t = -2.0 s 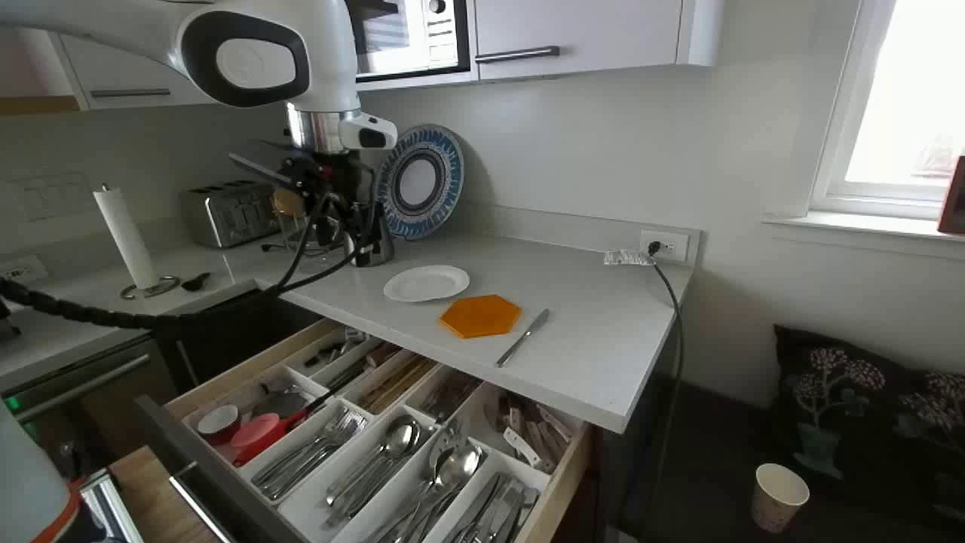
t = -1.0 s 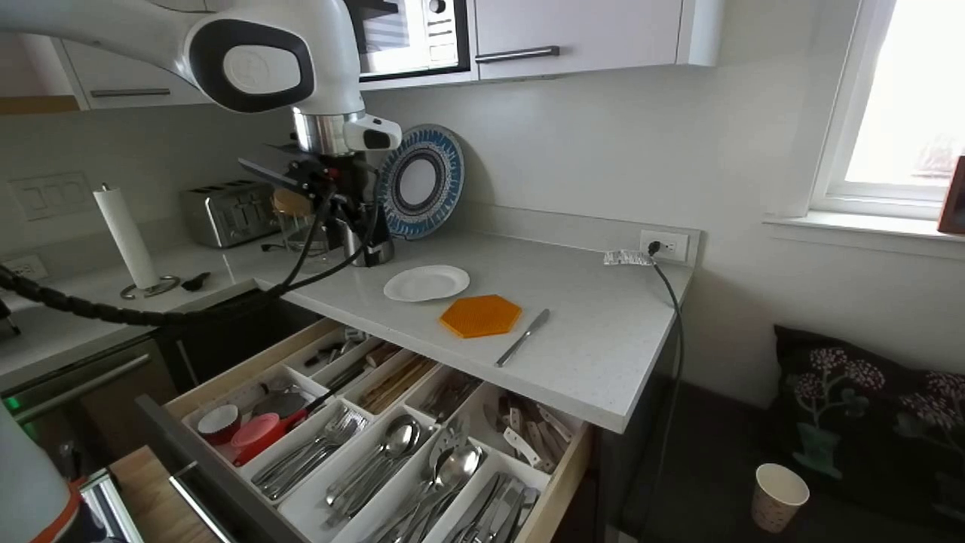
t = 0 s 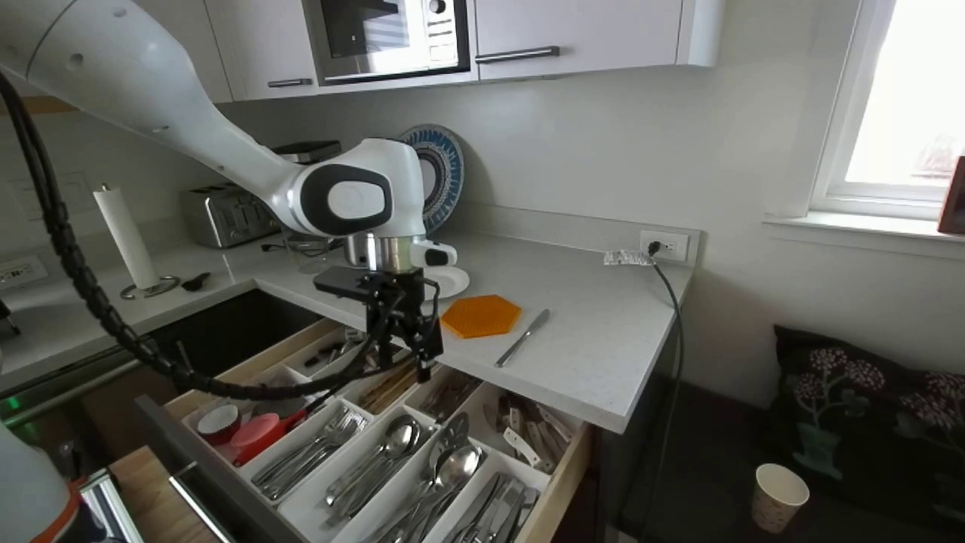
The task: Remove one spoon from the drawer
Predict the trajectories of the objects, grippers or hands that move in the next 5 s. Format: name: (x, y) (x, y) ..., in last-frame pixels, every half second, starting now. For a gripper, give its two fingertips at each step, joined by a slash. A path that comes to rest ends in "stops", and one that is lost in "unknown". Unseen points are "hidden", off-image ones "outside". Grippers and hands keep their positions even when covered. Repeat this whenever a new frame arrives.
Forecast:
metal spoon: (410, 525) (410, 525) (410, 525) (410, 525) (410, 525) (410, 525) (410, 525) (410, 525) (411, 525) (416, 517) (418, 488)
gripper: (425, 382)/(389, 368) (429, 398)/(393, 382) (429, 417)/(394, 399) (433, 470)/(399, 446) (436, 496)/(411, 476) (430, 511)/(412, 496) (427, 523)/(415, 511) (429, 526)/(415, 513) (427, 522)/(419, 515) (430, 517)/(426, 513) (430, 497)/(425, 493)

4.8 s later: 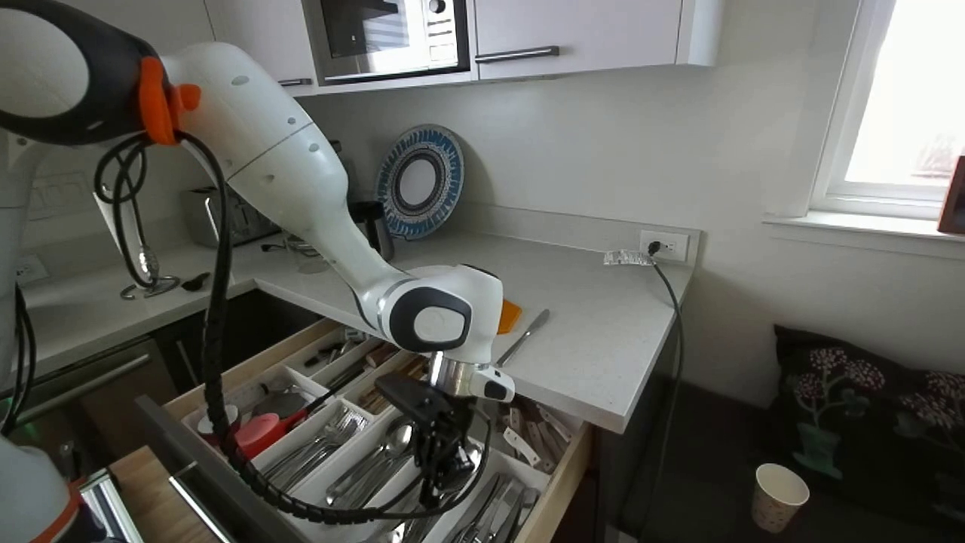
metal spoon: (422, 507) (411, 459) (400, 412) (416, 376) (440, 347) (478, 329) (516, 311) (556, 323) (578, 332) (584, 335) (585, 336)
gripper: (432, 508)/(427, 504) (411, 476)/(408, 471) (396, 418)/(396, 413) (424, 360)/(426, 356) (427, 354)/(429, 350) (466, 311)/(470, 308) (516, 317)/(521, 315) (555, 327)/(560, 327) (575, 341)/(581, 341) (582, 338)/(592, 340) (572, 327)/(607, 335)

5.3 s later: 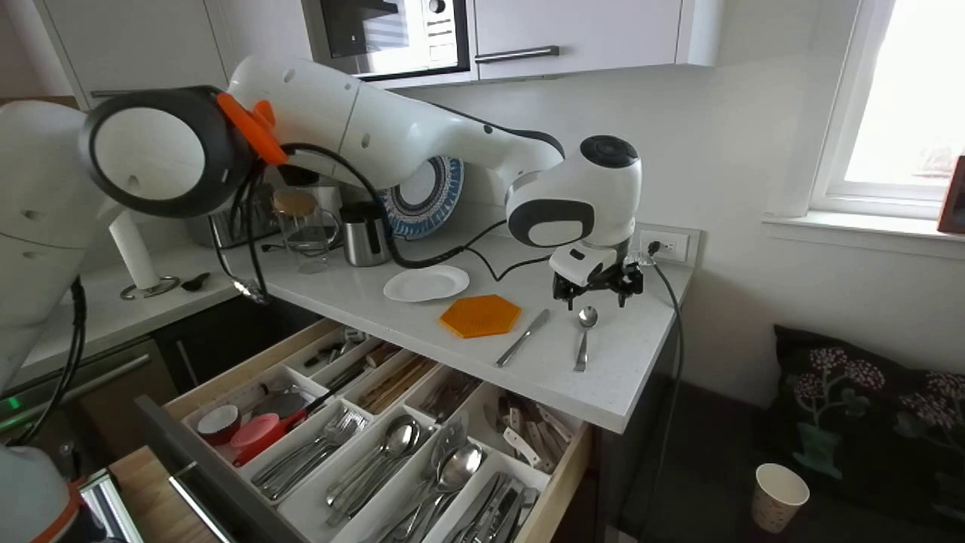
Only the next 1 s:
gripper: (573, 310)/(619, 307) (539, 323)/(584, 306) (477, 348)/(518, 322)

